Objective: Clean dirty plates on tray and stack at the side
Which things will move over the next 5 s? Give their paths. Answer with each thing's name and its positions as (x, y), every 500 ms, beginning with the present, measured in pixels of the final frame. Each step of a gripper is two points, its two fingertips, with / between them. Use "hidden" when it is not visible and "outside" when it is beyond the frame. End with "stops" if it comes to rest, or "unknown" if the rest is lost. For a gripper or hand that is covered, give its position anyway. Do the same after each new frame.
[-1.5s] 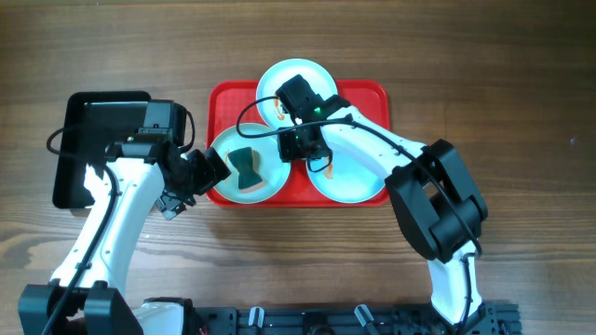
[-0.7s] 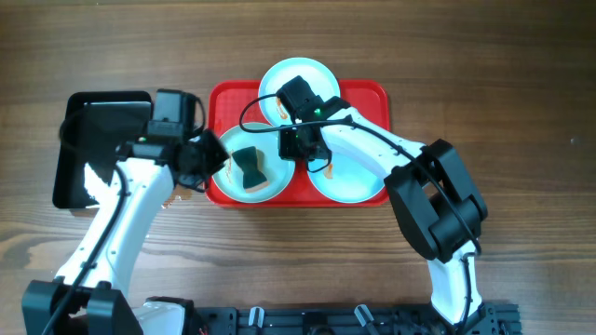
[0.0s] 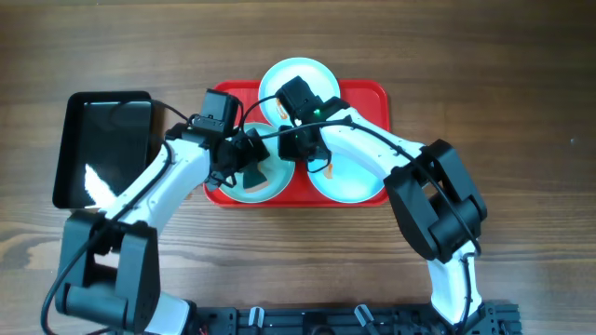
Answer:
green and orange sponge: (250, 168) (250, 169) (250, 170) (252, 171) (255, 172) (255, 170) (252, 163) (250, 156) (243, 156) (234, 163) (232, 172)
robot's left gripper: (227, 173)/(264, 152) (245, 167)/(258, 161) (248, 169)/(255, 165) (251, 170)/(252, 170) (270, 174)/(270, 174) (240, 162)/(240, 162) (234, 152)/(234, 152) (250, 145)/(251, 145) (257, 152)/(257, 152) (237, 155)/(237, 155) (235, 172)/(235, 172)

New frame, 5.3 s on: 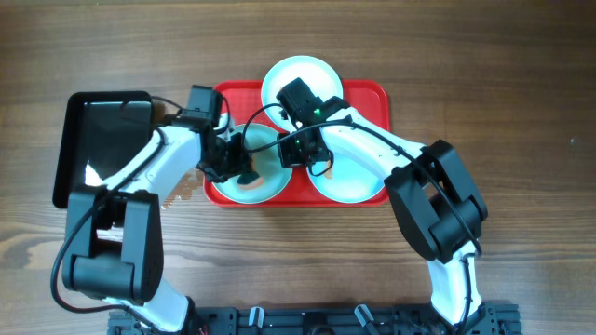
green and orange sponge: (245, 169) (237, 167) (231, 163) (224, 160) (233, 151) (243, 157) (228, 171) (227, 182) (240, 184) (242, 183) (234, 180)
robot's left gripper: (250, 167)/(250, 167) (238, 162)/(238, 162) (226, 175)/(226, 175) (220, 153)/(220, 153) (229, 136)/(230, 136) (256, 155)/(256, 154) (224, 170)/(224, 170) (224, 180)/(225, 180) (244, 190)/(244, 190) (250, 164)/(250, 164) (221, 163)/(221, 163)

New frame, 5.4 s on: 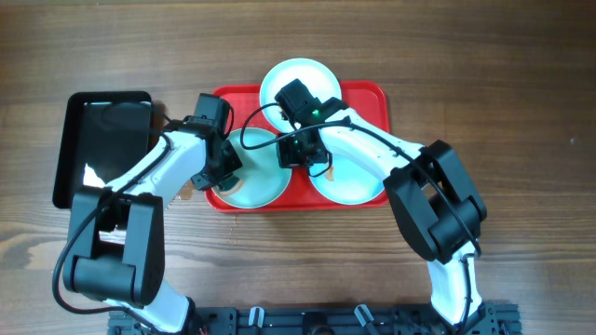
light blue plate: (250, 167) (250, 167) (250, 167) (250, 165) (251, 164) (261, 157) (287, 141) (313, 141) (304, 145) (297, 140) (292, 135)
green and orange sponge: (227, 178) (248, 186) (241, 186) (226, 176) (227, 175) (226, 184) stops
robot's left gripper: (225, 175)/(225, 175) (261, 185)/(261, 185) (238, 191)/(238, 191) (220, 171)/(220, 171) (227, 163)/(227, 163) (223, 178)/(224, 178) stops
robot's right gripper: (288, 164)/(289, 164) (289, 164)/(289, 164) (288, 164)/(288, 164) (288, 164)/(288, 164) (289, 165)/(289, 165) (295, 147)/(296, 147) (329, 133)/(329, 133) (347, 130)/(347, 130) (334, 132)/(334, 132) (315, 132)/(316, 132) (317, 126)/(317, 126)

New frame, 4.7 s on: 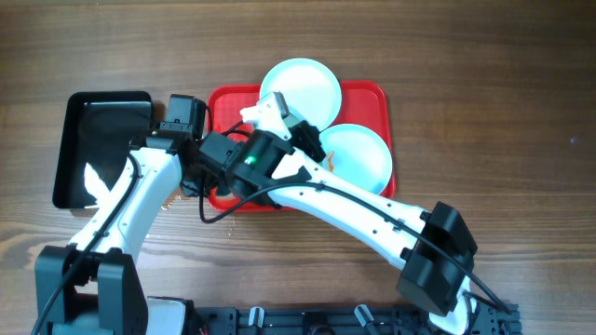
light blue plate: (292, 136) (292, 134) (293, 131) (293, 129) (293, 129) (293, 134) (299, 140) (303, 140) (334, 118) (430, 67) (475, 86)
robot's right gripper: (315, 130)/(316, 129) (317, 125)/(317, 125) (319, 115)/(319, 115) (319, 114)/(320, 114) (319, 114)/(319, 114) (313, 121)/(313, 121) (328, 125)/(328, 125) (322, 127)/(322, 127) (353, 111)/(354, 111) (494, 91)/(495, 91) (528, 121)/(529, 121)

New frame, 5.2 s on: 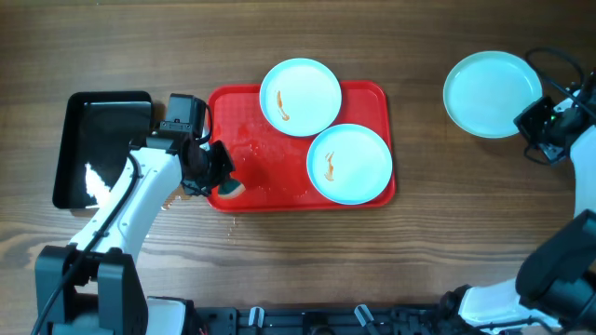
light blue plate: (493, 94) (477, 113) stops
light blue plate: (301, 97) (301, 97) (301, 97) (301, 97) (301, 97) (301, 97) (296, 101) (285, 115) (273, 137) (265, 151) (265, 151)
robot's right gripper: (524, 125)/(524, 125) (506, 133)/(514, 144) (436, 112)/(450, 126) (357, 126)/(379, 128) (303, 97)/(308, 98) (301, 118)/(301, 118) (295, 132)/(295, 132) (278, 154)/(278, 154) (260, 183)/(260, 183) (285, 124)/(307, 125) (295, 118)/(308, 116)

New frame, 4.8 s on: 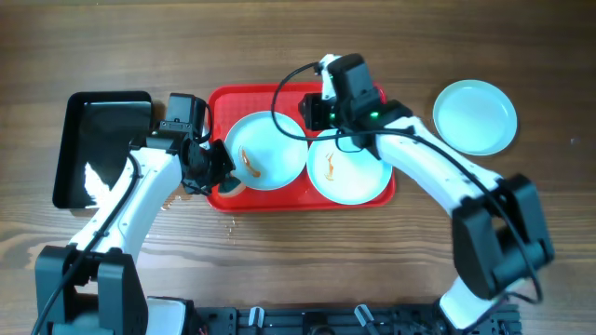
light blue plate: (265, 151) (265, 151) (266, 147) (267, 146) (267, 146) (263, 148) (254, 155) (248, 159) stops
green and orange sponge: (229, 181) (229, 181) (229, 181) (229, 181) (229, 181) (229, 181) (229, 177) (232, 170) (246, 167) (258, 168) (241, 170)
robot's left gripper: (226, 173)/(226, 173) (226, 173)/(227, 172) (226, 173)/(226, 173) (226, 173)/(226, 173) (226, 173)/(226, 173) (226, 173)/(226, 173) (227, 168)/(227, 168) (227, 162)/(227, 162) (250, 156)/(250, 156) (261, 160)/(261, 160) (240, 166)/(240, 166)
robot's right gripper: (300, 108)/(315, 106) (293, 124)/(305, 121) (288, 132)/(300, 129) (279, 120)/(292, 116) (297, 118)/(308, 115) (296, 132)/(298, 132) (284, 149)/(285, 149) stops

